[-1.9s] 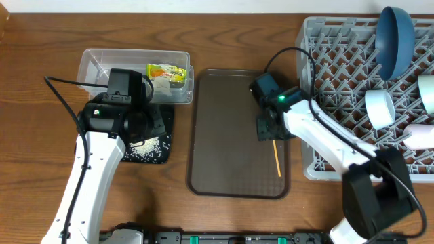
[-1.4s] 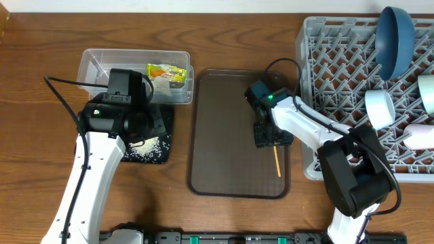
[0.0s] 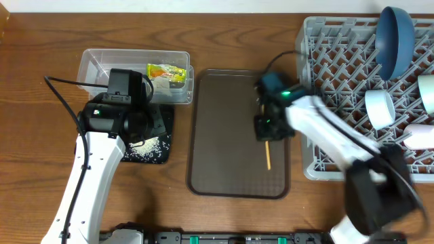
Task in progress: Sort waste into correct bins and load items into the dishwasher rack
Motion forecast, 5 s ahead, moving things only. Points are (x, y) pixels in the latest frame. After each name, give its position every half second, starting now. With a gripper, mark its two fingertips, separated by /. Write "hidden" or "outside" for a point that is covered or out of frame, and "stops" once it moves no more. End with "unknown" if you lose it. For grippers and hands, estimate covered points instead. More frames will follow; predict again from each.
wooden chopstick: (265, 129) (314, 110) (325, 109) (321, 115) hidden hidden hidden hidden hidden hidden hidden
robot's left gripper: (150, 127)/(166, 123) (150, 127)/(166, 123) (150, 127)/(166, 122) (150, 126)/(166, 122) (150, 126)/(166, 122) (150, 126)/(166, 122) (147, 123)/(163, 121) (137, 144)/(161, 141) (124, 140)/(156, 137) (120, 144)/(154, 140) (118, 144)/(156, 140)
robot's right gripper: (267, 135)/(267, 135) (318, 116)/(318, 116) (324, 120)/(325, 120) (321, 124)/(322, 124) (318, 128)/(322, 129) (318, 126)/(323, 126) (321, 97)/(345, 100) (324, 117)/(348, 122) (329, 136)/(367, 140) (332, 160)/(372, 165) (330, 167)/(369, 172)

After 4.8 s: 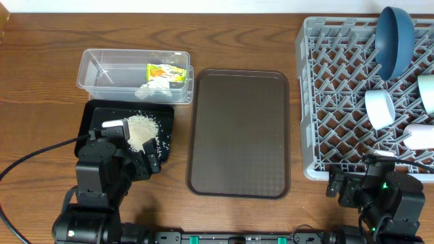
robot's left gripper: (119, 144)/(155, 140) (118, 144)/(156, 140) (118, 144)/(156, 140) (118, 144)/(156, 140) (118, 144)/(156, 140) (118, 144)/(156, 140) (118, 144)/(156, 140) (118, 146)/(156, 142) (126, 138)/(160, 137) stops
robot's right gripper: (330, 167)/(370, 172) (330, 167)/(369, 172) (328, 162)/(370, 161) (325, 137)/(365, 136) (316, 139)/(353, 137) stops

